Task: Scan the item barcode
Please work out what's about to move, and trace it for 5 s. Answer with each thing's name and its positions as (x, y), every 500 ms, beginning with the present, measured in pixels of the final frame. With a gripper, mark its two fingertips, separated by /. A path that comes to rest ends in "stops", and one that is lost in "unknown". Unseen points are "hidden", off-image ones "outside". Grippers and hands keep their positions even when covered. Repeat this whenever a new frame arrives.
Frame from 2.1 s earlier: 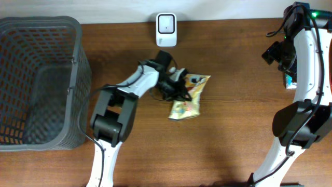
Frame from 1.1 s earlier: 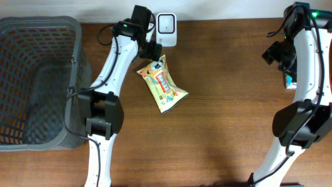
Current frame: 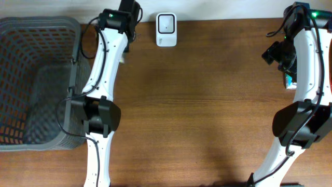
yellow snack bag: (118, 48) (126, 56) (167, 75) (192, 102) (193, 104) (193, 105) (195, 103) (196, 102) (192, 103) (190, 103) (190, 103)
robot's left gripper: (105, 48)/(105, 48) (116, 59)/(116, 59) (175, 88)/(175, 88) (197, 97)/(207, 102) (199, 98)/(199, 98) (196, 86)/(196, 86) (204, 109)/(204, 109) (204, 87)/(204, 87) (209, 105)/(209, 105) (179, 78)/(179, 78) (198, 96)/(198, 96)

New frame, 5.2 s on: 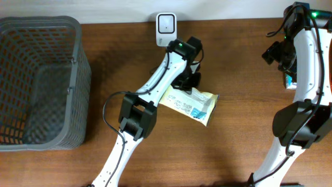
yellow snack bag: (189, 103) (179, 92) (169, 87) (171, 89) (173, 89) (183, 94) (188, 96) (188, 96) (188, 96) (186, 95) (182, 94)
robot's left gripper: (193, 93)/(193, 93) (169, 81)/(169, 81) (181, 77)/(181, 77) (193, 97)/(193, 97) (177, 74)/(177, 74) (182, 88)/(182, 88) (180, 91)/(180, 91) (201, 101)/(201, 101) (202, 96)/(202, 96) (192, 86)/(192, 86) (181, 96)/(181, 96)

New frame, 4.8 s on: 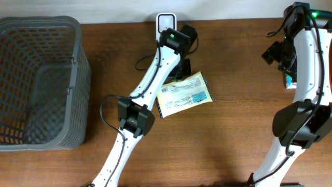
yellow snack bag: (184, 95) (180, 92) (176, 87) (176, 87) (176, 87) (176, 87) (175, 88) (174, 88) (173, 88) (173, 88) (168, 82)
robot's left gripper: (179, 81)/(179, 81) (179, 100)/(179, 100) (167, 93)/(167, 93) (152, 63)/(178, 69) (63, 49)/(93, 36) (12, 64)/(36, 41) stops
robot's right gripper: (271, 64)/(293, 81) (271, 64)/(293, 81) (271, 64)/(293, 81) (271, 64)/(293, 81) (260, 54)/(279, 72) (201, 75)/(224, 78) (188, 84)/(207, 85) (199, 81)/(199, 81) (226, 52)/(226, 52) (156, 76)/(180, 71) (172, 78)/(194, 81)

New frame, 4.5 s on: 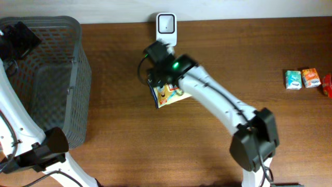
yellow snack bag: (173, 88) (168, 82) (164, 75) (160, 74) (157, 76) (160, 43) (198, 25) (265, 25) (301, 62) stops
robot's right gripper: (156, 76)/(180, 71) (172, 78)/(194, 81) (176, 83)/(178, 84) (165, 38)/(165, 38) (147, 76)/(168, 77) (162, 61)/(162, 61) (169, 31)/(169, 31) (285, 24)/(286, 24) (316, 47)/outside (270, 55)/(299, 70) (202, 110)/(231, 106)

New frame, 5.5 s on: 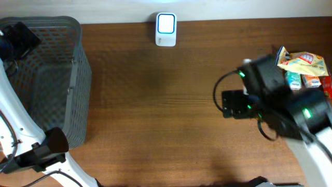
robot's left gripper: (12, 64)/(36, 41) (12, 64)/(36, 41) (12, 64)/(36, 40) (12, 64)/(36, 41) (12, 64)/(36, 41) (12, 64)/(36, 41) (12, 64)/(36, 41) (12, 64)/(36, 41) (7, 64)/(32, 39) (77, 50)/(117, 43) (82, 66)/(121, 62)
robot's right gripper: (226, 101)/(259, 98) (240, 117)/(271, 114) (229, 111)/(258, 106) (229, 112)/(257, 107) (233, 110)/(262, 107) (238, 109)/(267, 109) (232, 114)/(259, 111) stops

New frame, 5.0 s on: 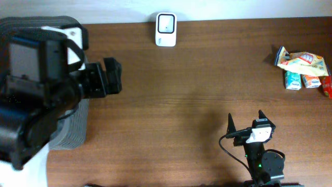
robot's left gripper: (83, 69)/(121, 65) (102, 110)/(133, 121) (104, 103)/(134, 117) (85, 108)/(117, 114) (88, 115)/(117, 119) (79, 119)/(109, 118) stops

